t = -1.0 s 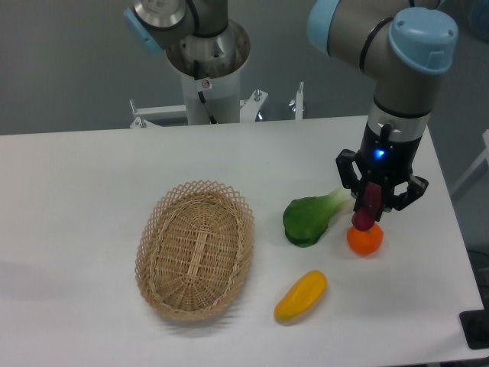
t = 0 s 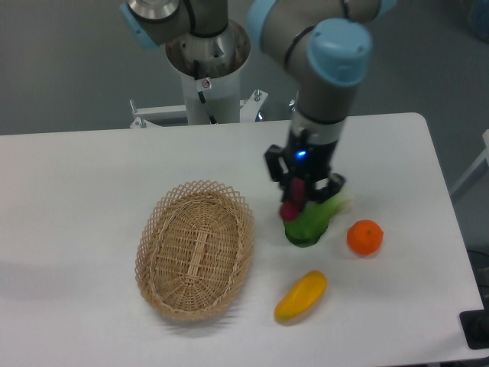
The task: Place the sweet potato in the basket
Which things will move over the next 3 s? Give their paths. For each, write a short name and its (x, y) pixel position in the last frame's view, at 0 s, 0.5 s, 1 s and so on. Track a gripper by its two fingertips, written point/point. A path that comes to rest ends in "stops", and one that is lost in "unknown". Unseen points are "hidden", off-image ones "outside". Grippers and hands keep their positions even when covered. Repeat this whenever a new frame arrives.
purple sweet potato: (294, 198) (254, 217) (213, 236) (199, 244) stops
black robot gripper: (285, 198)/(306, 203) (244, 217)/(264, 223) (204, 236)/(223, 243) (185, 239)/(210, 249) (217, 233)/(254, 245) (262, 226)/(312, 238) (293, 222)/(350, 234)

